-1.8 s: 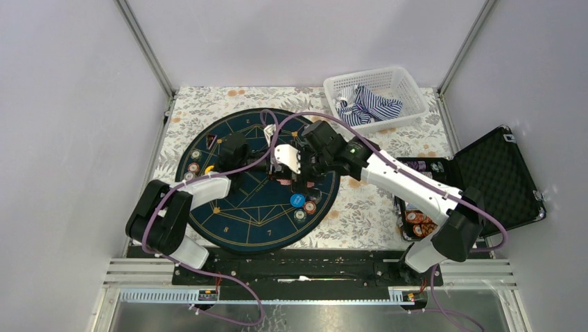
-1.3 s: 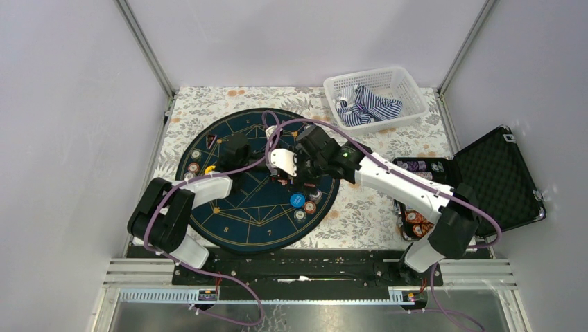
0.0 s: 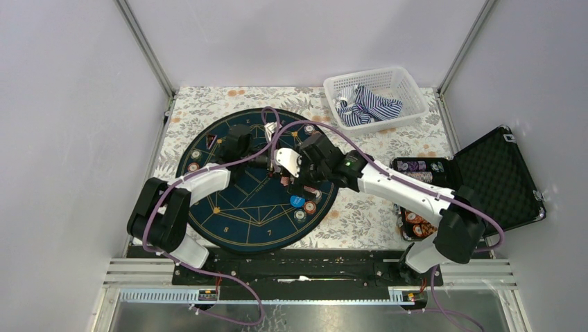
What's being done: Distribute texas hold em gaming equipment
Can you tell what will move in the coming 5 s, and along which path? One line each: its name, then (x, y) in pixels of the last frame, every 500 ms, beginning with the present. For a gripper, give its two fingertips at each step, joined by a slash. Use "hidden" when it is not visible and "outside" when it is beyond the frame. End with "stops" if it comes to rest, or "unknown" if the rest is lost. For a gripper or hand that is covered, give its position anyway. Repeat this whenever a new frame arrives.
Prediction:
red-backed card deck: (292, 173) (291, 172) (292, 172) (295, 171) (296, 171) (297, 171) (298, 171) (299, 170) (303, 166) (307, 162) (311, 158)
red-backed playing card: hidden hidden hidden hidden hidden (295, 171) (294, 171) (292, 172) (283, 179) (274, 186) (268, 197)
left gripper: (300, 172)/(298, 176) (297, 168)/(295, 175) (295, 167)/(293, 175) (293, 168)/(291, 174) (291, 168)/(290, 172) (290, 168)/(289, 171) (289, 168)/(289, 171) (287, 170)/(287, 171) (277, 176)/(277, 178) (268, 182)/(267, 184) (260, 192)/(259, 194)
right gripper: (288, 187)/(300, 194) (288, 181)/(296, 186) (291, 179)/(297, 182) (296, 177)/(300, 179) (298, 176)/(301, 179) (299, 176)/(303, 179) (300, 176)/(303, 178) (301, 175)/(305, 177) (305, 171)/(308, 174) (308, 167)/(312, 170) (312, 164)/(316, 167)

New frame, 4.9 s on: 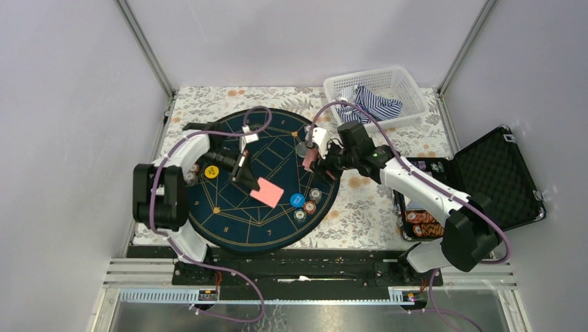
red-backed card deck: (311, 159) (314, 158) (316, 158) (316, 158) (315, 159) (314, 161) (305, 167) (300, 170) stops
red-backed playing card: (266, 192) (274, 218) (279, 221) stops
red-backed playing card: hidden hidden hidden hidden hidden hidden hidden hidden (296, 170) (292, 168) (284, 165)
left gripper: (259, 187)/(258, 189) (268, 212)/(266, 214) (274, 215)/(272, 217) (275, 209)/(271, 211) (270, 185)/(264, 192) (269, 165)/(262, 174) (291, 160)/(288, 166) (296, 163)/(294, 168) (295, 167)/(294, 169) (289, 165)/(288, 167) (278, 164)/(277, 166)
right gripper: (311, 164)/(315, 167) (315, 163)/(319, 166) (317, 163)/(321, 166) (317, 163)/(321, 166) (316, 164)/(320, 167) (315, 166)/(318, 169) (307, 172)/(310, 175) (302, 175)/(305, 177) stops

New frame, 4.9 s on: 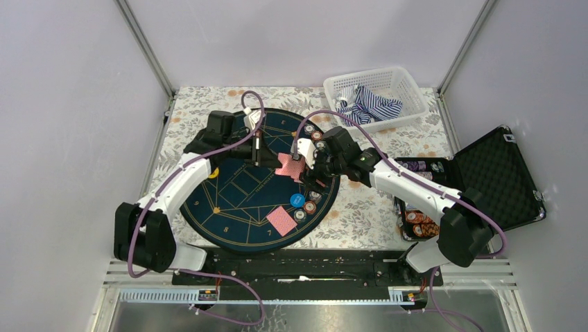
red-backed playing card: (288, 165) (257, 164) (216, 185) (202, 201) (198, 198) stops
left gripper: (282, 164)/(281, 166) (250, 164)/(249, 166) (209, 184)/(208, 186) (195, 200)/(194, 201) (189, 196)/(189, 199) (218, 177)/(216, 181) (248, 157)/(244, 162) (273, 151)/(270, 156) (294, 156)/(292, 160) (301, 159)/(300, 162) (296, 159)/(295, 161)

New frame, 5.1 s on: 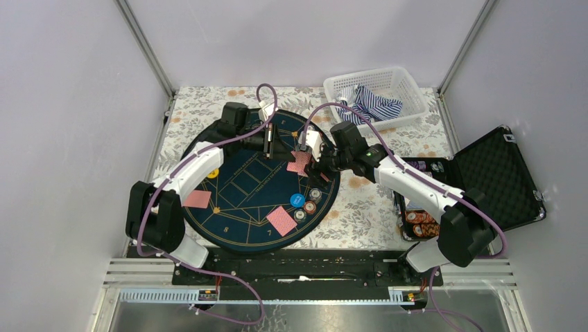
red-backed card deck: (304, 161) (304, 161) (306, 155) (308, 150) (310, 149) (310, 149) (310, 151) (310, 153) stops
red-backed playing card: (298, 162) (285, 154) (292, 152) (301, 153) (311, 158) stops
left gripper: (295, 159)/(294, 160) (279, 150)/(278, 152) (285, 149)/(284, 151) (294, 150)/(293, 152) (305, 154)/(304, 156) (306, 154)/(303, 160) (284, 141)/(279, 148) (283, 145)/(279, 152) (297, 148)/(293, 155) (306, 151)/(301, 157) (308, 154)/(304, 160)
right gripper: (306, 167)/(310, 170) (306, 167)/(310, 170) (308, 161)/(311, 163) (309, 156)/(313, 159) (311, 154)/(314, 157) (311, 154)/(314, 157) (311, 156)/(315, 159) (311, 158)/(315, 161) stops

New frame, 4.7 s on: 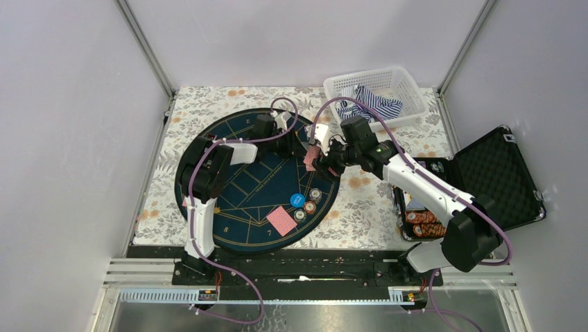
red-backed card deck: (311, 156) (311, 156) (311, 156) (304, 165) stops
red-backed playing card: hidden hidden hidden hidden hidden hidden (302, 170) (301, 169) (300, 167) (288, 159) (270, 174)
left gripper: (307, 152)/(303, 159) (309, 155)/(305, 161) (286, 137)/(282, 143) (296, 160)/(293, 166) (298, 166)/(295, 171) (299, 166)/(297, 171) (299, 166)/(298, 169) (295, 163)/(293, 167) (296, 167)/(295, 169) (278, 159)/(277, 161) (259, 172)/(258, 175)
right gripper: (313, 161)/(317, 164) (313, 161)/(317, 164) (313, 161)/(317, 164) (307, 170)/(311, 173) stops

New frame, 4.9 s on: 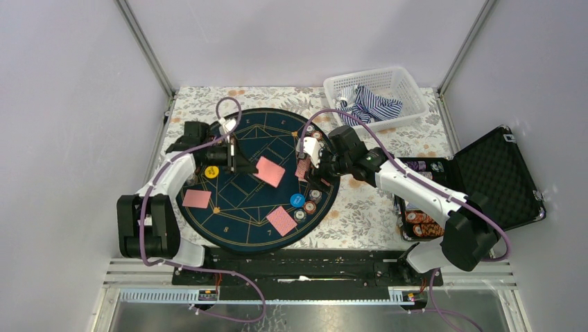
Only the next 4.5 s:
red-backed playing card: (269, 172) (275, 192) (282, 212) (282, 217) stops
red-backed playing card: hidden hidden hidden hidden hidden hidden hidden (297, 175) (294, 174) (279, 165)
left gripper: (258, 170)/(257, 172) (265, 187)/(264, 190) (272, 205)/(271, 207) (275, 209)/(272, 212) (270, 183)/(265, 188) (287, 168)/(284, 174) (294, 169)/(292, 173) (293, 172)/(292, 174) (292, 173)/(291, 175) (275, 165)/(274, 167)

